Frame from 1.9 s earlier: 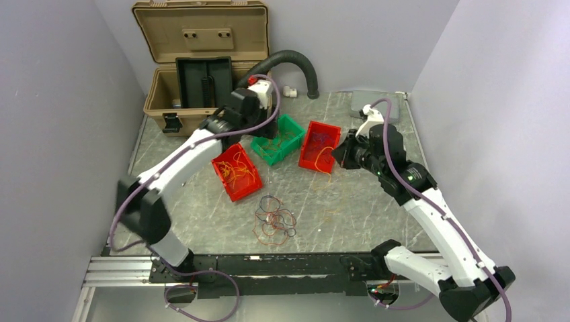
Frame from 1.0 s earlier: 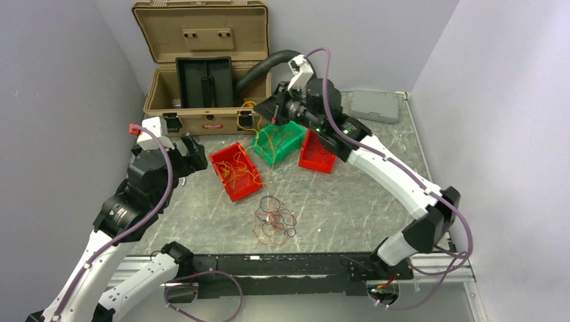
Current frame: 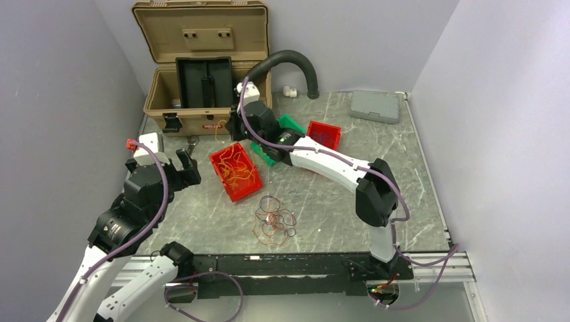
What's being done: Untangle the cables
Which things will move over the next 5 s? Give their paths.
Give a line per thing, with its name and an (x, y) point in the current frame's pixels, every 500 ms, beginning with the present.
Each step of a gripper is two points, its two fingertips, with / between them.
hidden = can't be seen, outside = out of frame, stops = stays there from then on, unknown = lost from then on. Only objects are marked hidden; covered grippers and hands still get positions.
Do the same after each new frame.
yellow cable: (228, 153) (232, 171) (233, 175) (238, 173) (240, 172) (238, 170) (237, 169) (235, 168) (235, 167) (236, 168) (236, 174)
robot's left gripper: (164, 166)/(195, 160) (170, 164)/(201, 159) (172, 165)/(203, 162) (194, 172)/(222, 173) (222, 191)/(244, 191) (235, 197)/(248, 193) (243, 194)/(243, 194) (226, 164)/(226, 164) (205, 166)/(205, 166) (216, 160)/(216, 160) (235, 171)/(236, 171)
robot's right gripper: (226, 126)/(226, 126) (227, 158)/(228, 158) (227, 169)/(234, 167) (234, 152)/(254, 146) (269, 179)/(290, 174) (286, 179)/(306, 176) (291, 176)/(311, 175) (292, 176)/(311, 175) (292, 178)/(312, 176) stops

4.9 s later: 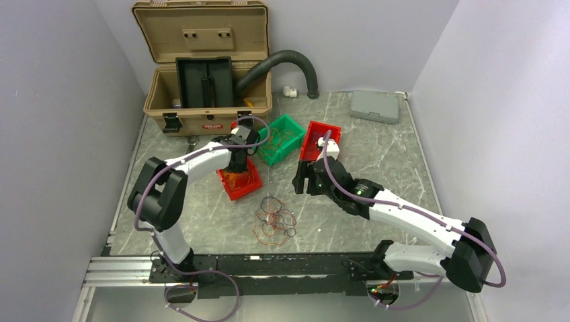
orange cable: (273, 222) (273, 222) (273, 222) (272, 221) (280, 203) (271, 174) (260, 161) (241, 164) (230, 169) (244, 181) (257, 182)
dark purple cable: (275, 216) (275, 216) (275, 216) (274, 216) (286, 196) (342, 173) (365, 172) (362, 175) (365, 163) (367, 171) (313, 189)
robot's left gripper: (235, 170)/(235, 170) (228, 159)/(246, 160) (251, 199)/(267, 203) (268, 208)/(272, 209) (251, 188)/(251, 188) (202, 166)/(202, 166) (157, 162)/(157, 162) (160, 157)/(160, 157) (116, 175)/(116, 175) (129, 165)/(129, 165) (206, 146)/(206, 146)
robot's right gripper: (294, 181)/(314, 179) (292, 207)/(309, 204) (286, 214)/(294, 211) (287, 208)/(288, 208) (322, 191)/(322, 191) (386, 160)/(387, 160) (396, 159)/(396, 160) (375, 149)/(375, 149) (406, 156)/(407, 157) (401, 166)/(402, 167) (324, 172)/(344, 165)

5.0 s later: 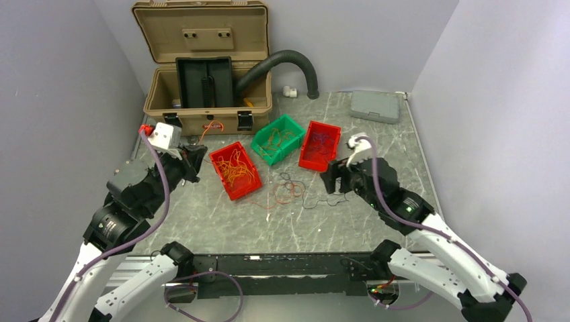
orange cable: (258, 182) (252, 180) (264, 185) (274, 192) (280, 195) (278, 198) (277, 201) (276, 201) (269, 199) (257, 194) (249, 203)
dark purple cable: (307, 191) (307, 192) (305, 192) (306, 192) (307, 193) (307, 195) (308, 197) (308, 201) (315, 197) (340, 187) (347, 187)
robot's left gripper: (206, 145)/(206, 145) (206, 141)/(206, 141) (229, 148)/(229, 148) (254, 174)/(254, 174) (280, 191)/(280, 191) (284, 196)/(293, 203) (295, 203)/(295, 203) (291, 202)/(291, 202) (286, 202)/(286, 202) (241, 178)/(241, 178) (228, 182)/(228, 182)
robot's right gripper: (320, 174)/(341, 166) (285, 196)/(300, 186) (284, 187)/(303, 184) (300, 194)/(302, 194) (297, 189)/(298, 189) (296, 191)/(297, 191) (294, 191)/(299, 192) (295, 190)/(304, 191) (296, 198)/(297, 198) (346, 182)/(347, 183) (355, 187)/(356, 187)

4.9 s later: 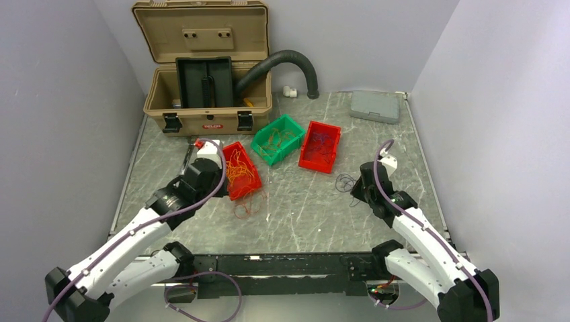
dark purple cable: (347, 187) (345, 189) (344, 193) (344, 193) (342, 192) (335, 191) (329, 189) (326, 173) (323, 152) stops
robot's left gripper: (227, 180)/(227, 180) (235, 187)/(235, 187) (246, 193)/(246, 193) stops
robot's right gripper: (356, 187)/(356, 187) (349, 190)/(353, 192) (352, 185)/(376, 198) (344, 191)/(367, 200) (340, 187)/(364, 194) (331, 184)/(354, 187) (334, 187)/(334, 187) (320, 166)/(321, 166) (309, 130)/(309, 130) (313, 114)/(314, 114) (310, 123)/(311, 123)

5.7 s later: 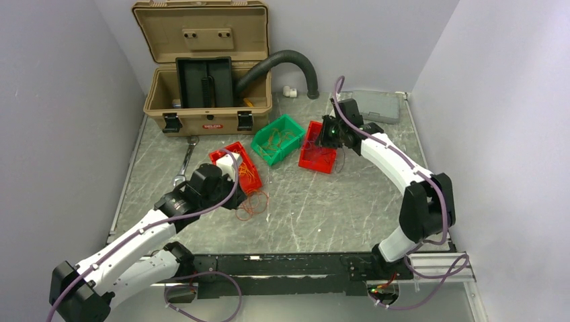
dark purple cable: (326, 154) (321, 140) (317, 125) (317, 140) (317, 150) (317, 151) stops
robot's right gripper: (315, 144)/(315, 144) (324, 119)/(325, 120) (326, 101)/(327, 101) (319, 124)/(319, 124) (317, 140)/(318, 140) (319, 144)/(319, 144) (325, 153)/(326, 153) (322, 154)/(323, 154) (320, 149)/(324, 149) (323, 138)/(339, 137) (321, 148)/(348, 146)

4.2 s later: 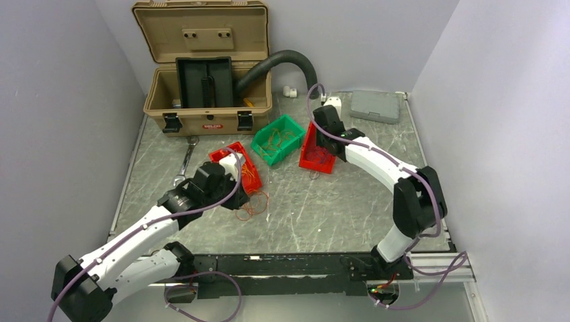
orange cable: (252, 205) (252, 205) (252, 205) (252, 205) (250, 205) (252, 206) (261, 176) (271, 146) (275, 144) stops
robot's left gripper: (249, 198)/(249, 198) (246, 198)/(246, 198) (230, 198)/(247, 200) (230, 208)/(254, 209) (240, 200)/(263, 200) (254, 204)/(254, 204) (270, 160)/(270, 160) (281, 138)/(281, 138) (284, 140)/(289, 142) (284, 121)/(293, 125) (250, 125)/(274, 135)
robot's right gripper: (321, 138)/(329, 138) (321, 141)/(348, 139) (319, 157)/(345, 154) (313, 161)/(338, 157) (314, 164)/(339, 160) (316, 166)/(341, 162) (316, 166)/(341, 162) (319, 157)/(344, 153) (326, 153)/(352, 150) (326, 154)/(353, 151) (320, 166)/(344, 160)

